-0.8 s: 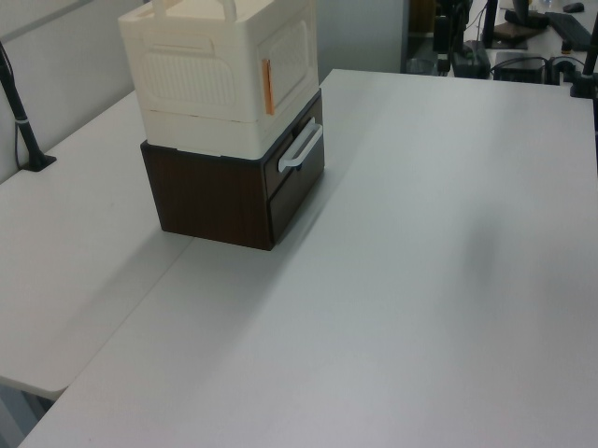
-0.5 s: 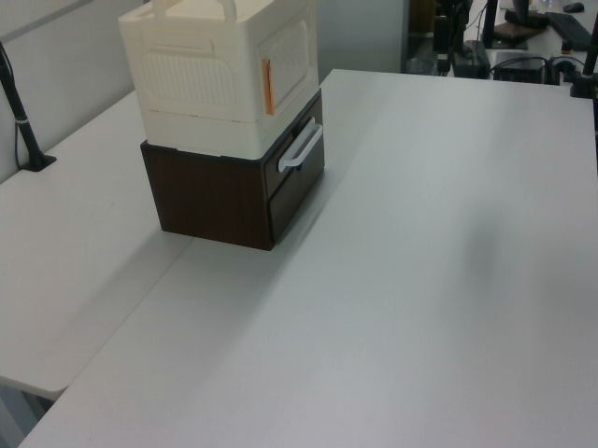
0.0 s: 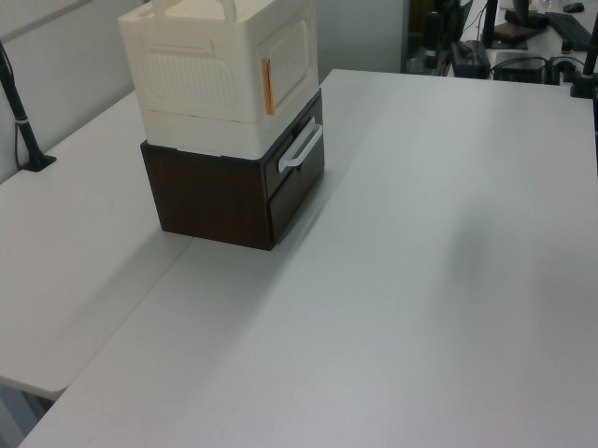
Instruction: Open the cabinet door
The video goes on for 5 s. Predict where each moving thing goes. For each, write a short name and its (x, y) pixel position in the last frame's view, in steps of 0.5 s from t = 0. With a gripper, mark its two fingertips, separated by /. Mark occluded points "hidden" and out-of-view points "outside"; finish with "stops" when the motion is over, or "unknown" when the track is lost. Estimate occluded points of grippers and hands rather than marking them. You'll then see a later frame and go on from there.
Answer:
gripper: (445, 50)/(432, 68) (386, 45)/(373, 63) (331, 57)/(315, 74) (296, 48)/(278, 63) (287, 54)/(271, 75) (281, 69)/(270, 84) (279, 72)/(267, 86) (272, 68)/(260, 80) (270, 70)/(262, 78) (269, 70)/(263, 76) (271, 74)/(268, 78)

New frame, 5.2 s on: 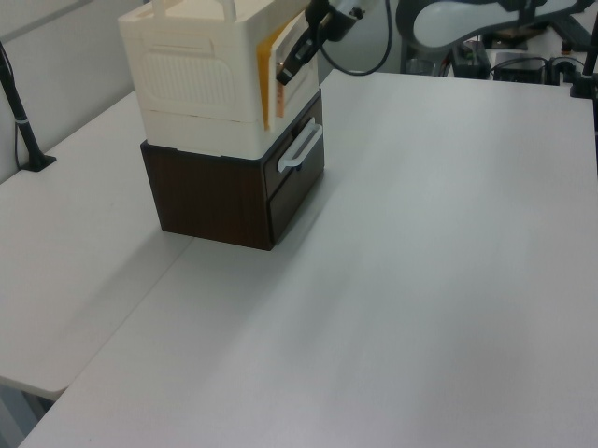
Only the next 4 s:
cream cabinet door with orange handle: (292, 66) (320, 66) (340, 63) (343, 63) (344, 63) (352, 58) (370, 47) (372, 36) (373, 40)
gripper: (286, 77)/(283, 80) (352, 71)/(339, 86) (397, 18)/(382, 37) (392, 12)/(378, 28) (356, 16)/(343, 30) (351, 53)/(339, 70) (388, 52)/(377, 70) (411, 58)/(399, 76) (432, 65)/(420, 83)

